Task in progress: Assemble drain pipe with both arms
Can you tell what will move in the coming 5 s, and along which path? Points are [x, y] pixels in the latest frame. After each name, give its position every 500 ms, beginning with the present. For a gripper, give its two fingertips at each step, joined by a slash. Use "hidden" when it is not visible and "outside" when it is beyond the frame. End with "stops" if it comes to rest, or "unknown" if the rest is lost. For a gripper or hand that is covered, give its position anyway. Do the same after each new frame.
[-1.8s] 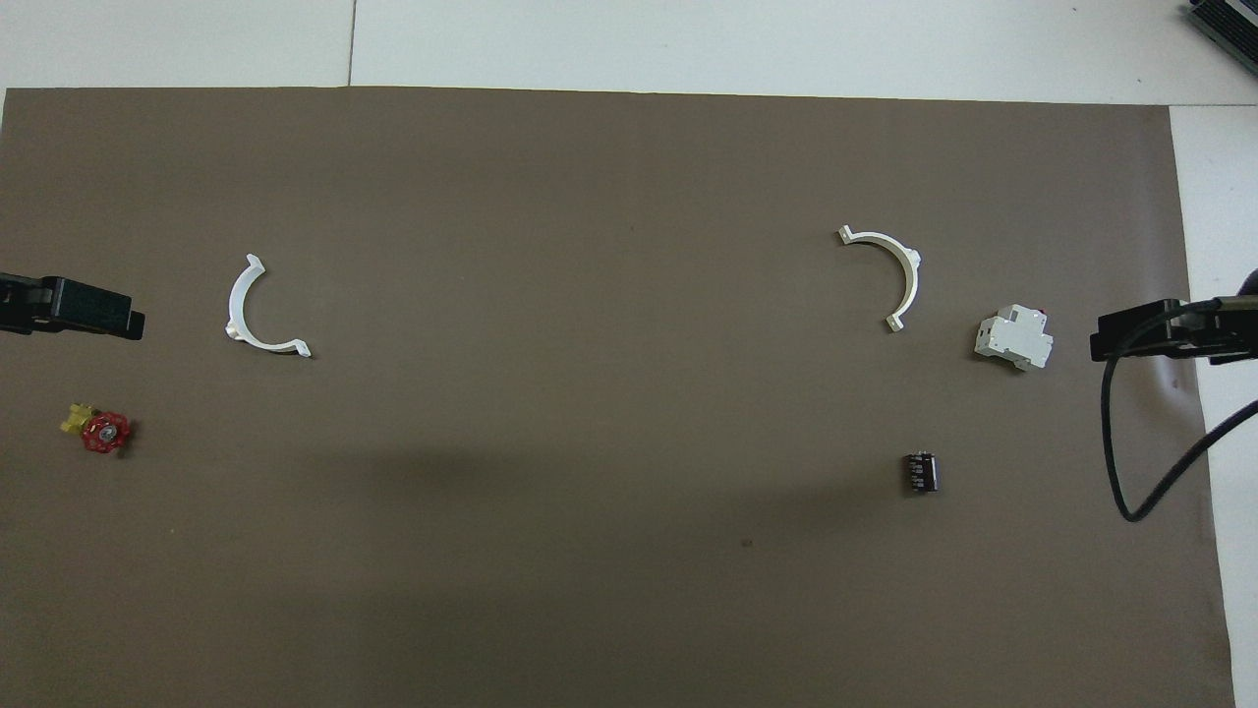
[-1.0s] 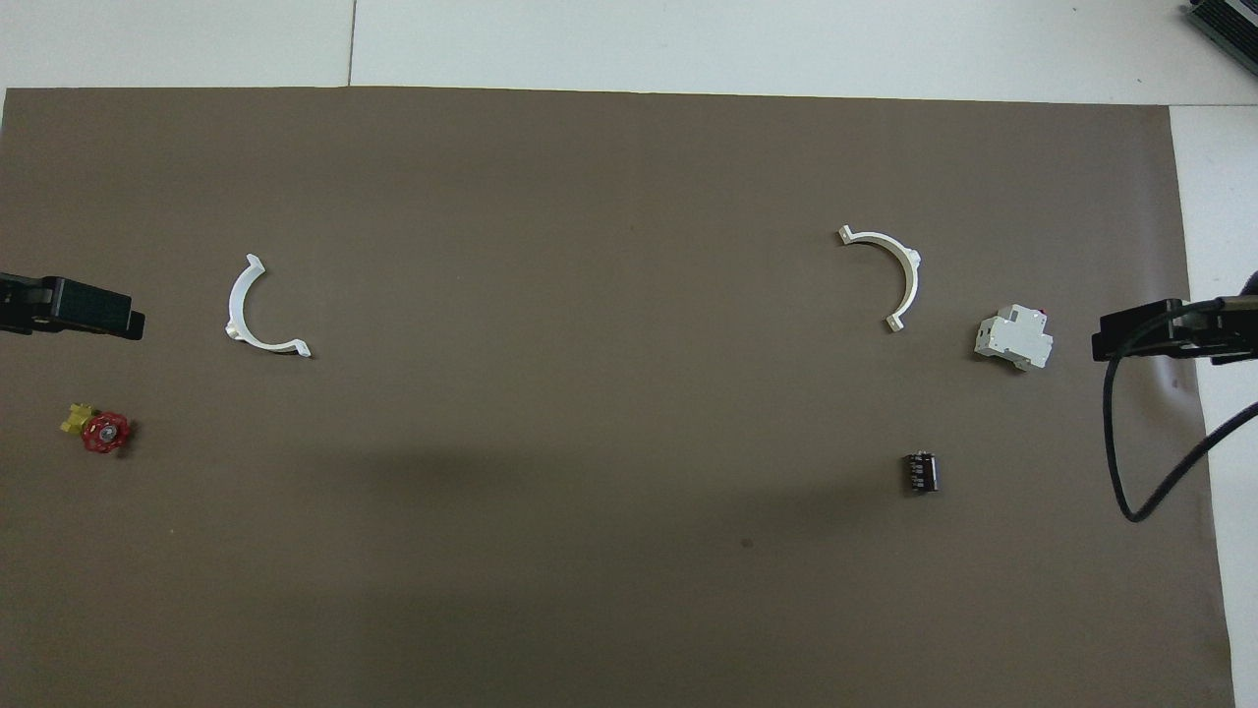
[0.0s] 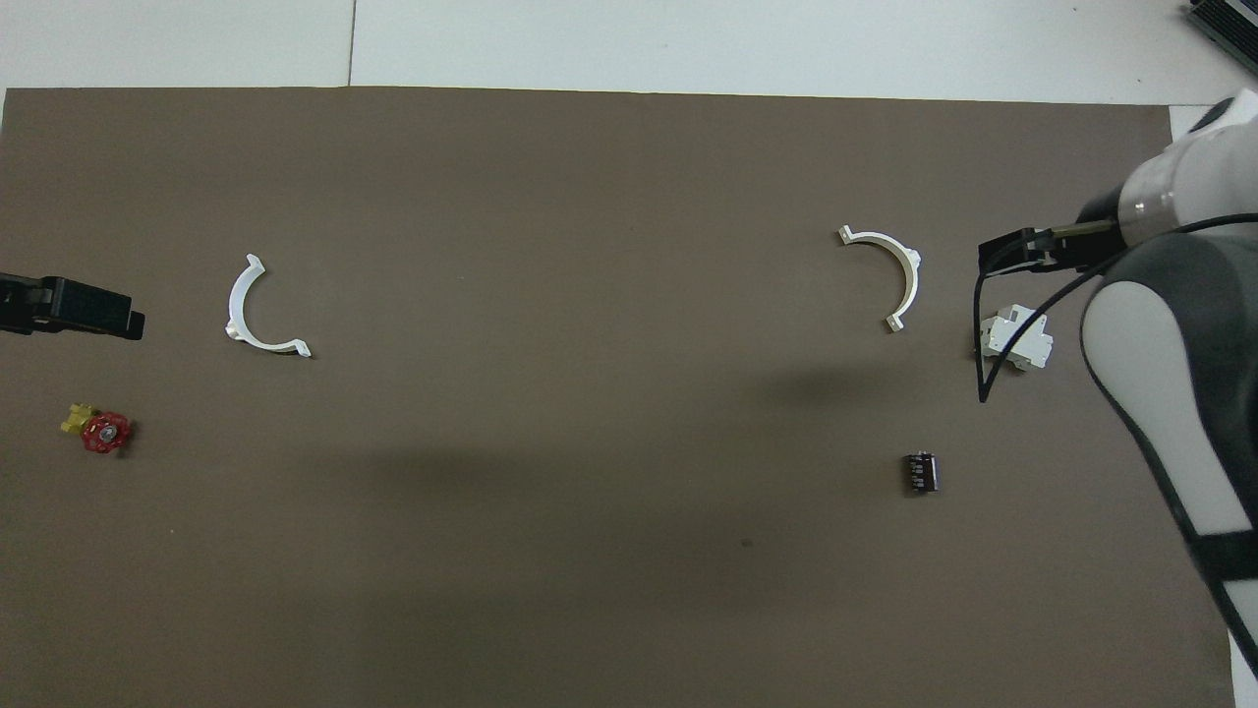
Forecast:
white half-ring pipe clamp: [884, 275] [884, 275] [884, 275] [883, 277] [870, 280] [788, 291] [679, 332] [624, 374] [615, 389] [611, 397] [611, 399]
robot's left gripper: [130, 324]/[26, 320] [130, 324]/[26, 320] [130, 324]/[26, 320] [130, 324]/[26, 320] [148, 333]/[44, 326] [98, 333]/outside [137, 326]/[41, 332] [206, 317]/[127, 329] [245, 318]/[179, 332] [273, 319]/[217, 334] [262, 321]/[232, 330]
robot's right gripper: [1052, 251]/[967, 262] [953, 215]/[893, 250] [933, 236]/[889, 270] [909, 248]/[890, 264] [897, 256]/[885, 263] [798, 279]/[783, 283] [685, 329]/[669, 333] [652, 360]/[637, 364] [640, 378]/[625, 382] [645, 383]/[620, 389] [714, 325]/[641, 332]

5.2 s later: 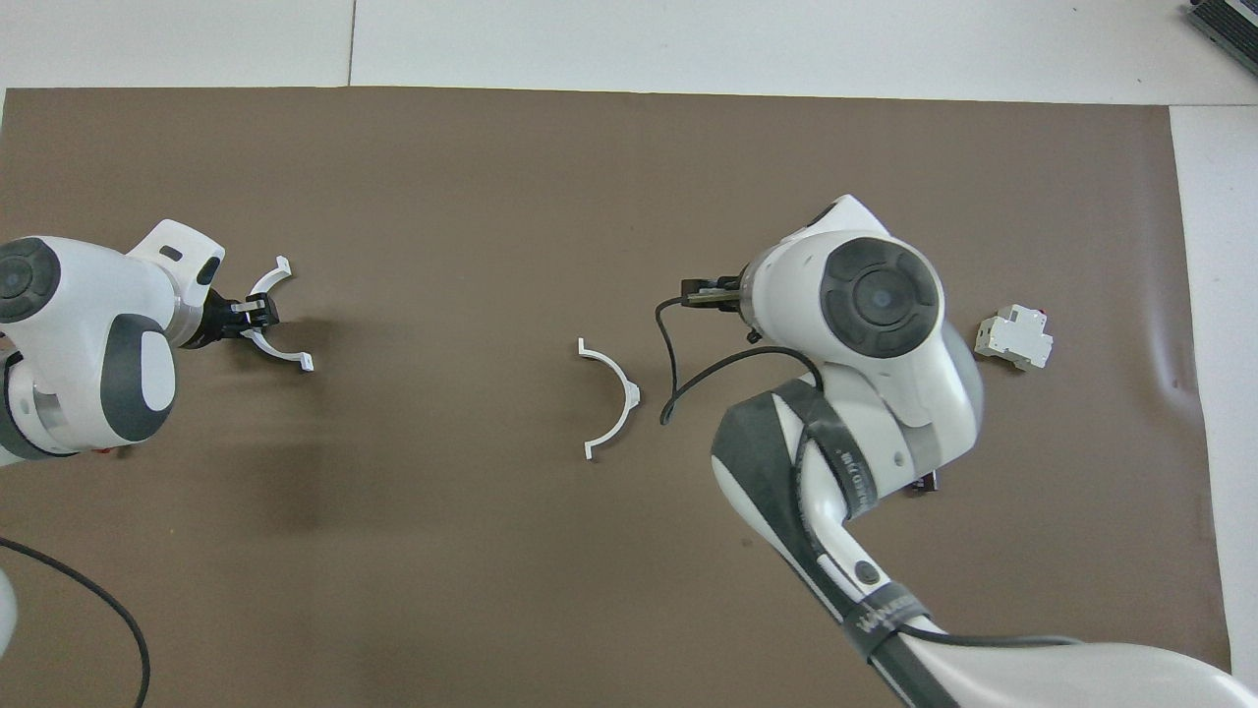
white half-ring pipe clamp: [273, 317] [333, 301] [437, 336] [508, 363] [526, 378] [538, 390] [546, 397] stops
robot's left gripper: [258, 321]/[239, 327] [315, 301]/[296, 304] [446, 328]/[427, 327] [498, 361]/[480, 361] [526, 388]/[507, 387] [529, 393]/[510, 393] [532, 391]/[513, 391] [537, 394]/[518, 395] stops
robot's right gripper: [773, 299]/[695, 299] [992, 276]/[902, 257] [1193, 323]/[1084, 312] [1226, 350]/[1110, 339] stops

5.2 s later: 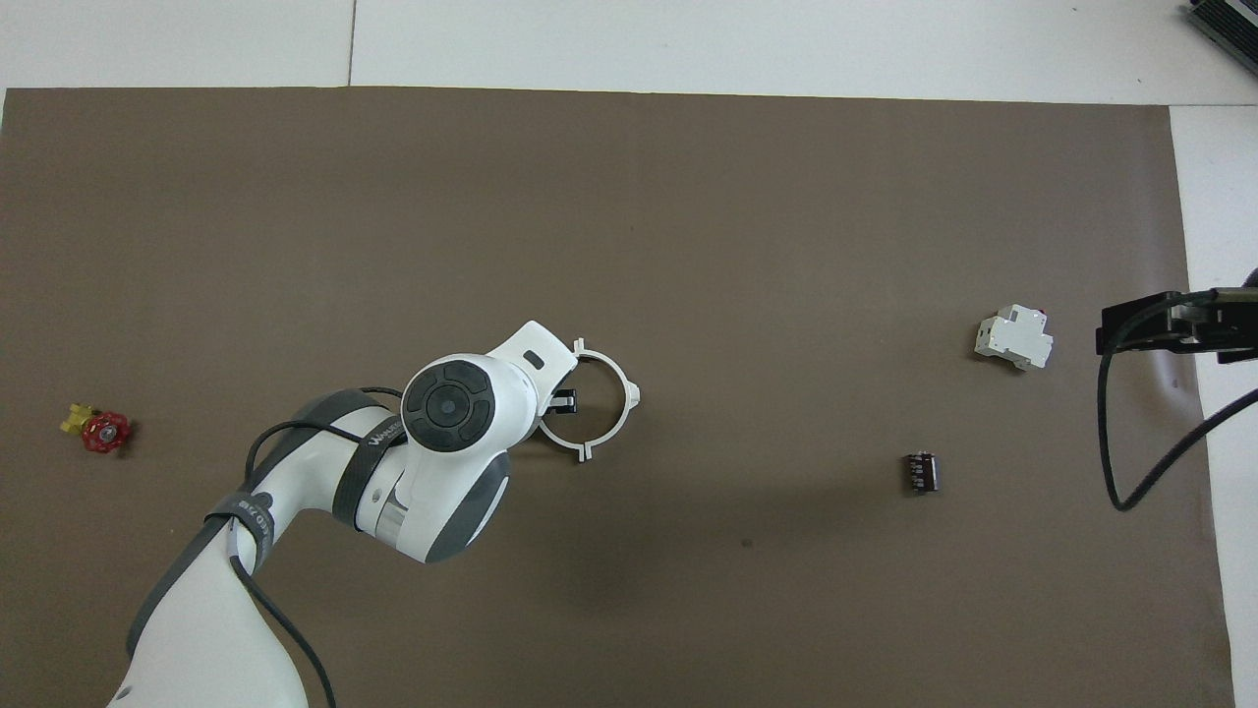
robot's left gripper: [540, 398]/[521, 399] [555, 398]/[507, 401] [564, 395]/[499, 398] [569, 386]/[504, 392] [582, 381]/[518, 395] [585, 383]/[523, 401] [585, 377]/[521, 396] [524, 371]/[453, 378] [388, 374]/[309, 369] [213, 360]/[121, 352] [136, 321]/[32, 311]

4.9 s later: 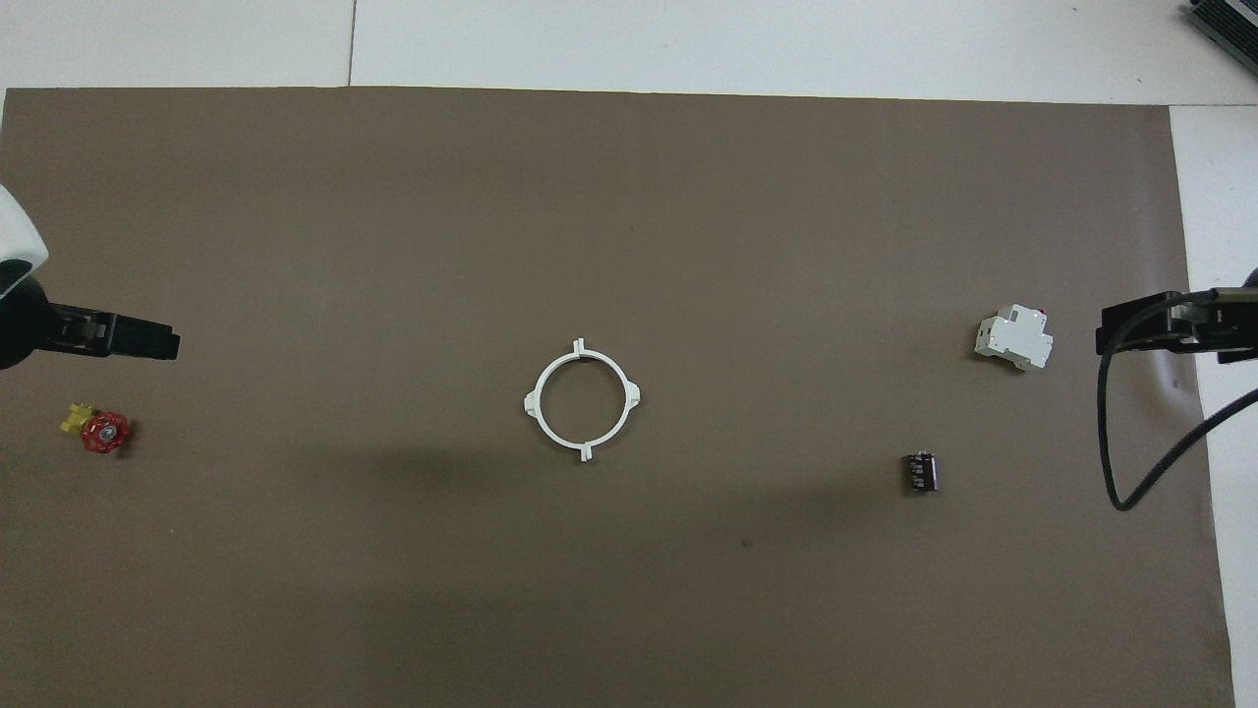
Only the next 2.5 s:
robot's left gripper: [141, 325]/[38, 316] [127, 351]/[20, 339] [117, 352]/[9, 341] [114, 351]/[6, 340] [111, 364]/[1, 352] [113, 363]/[2, 350]

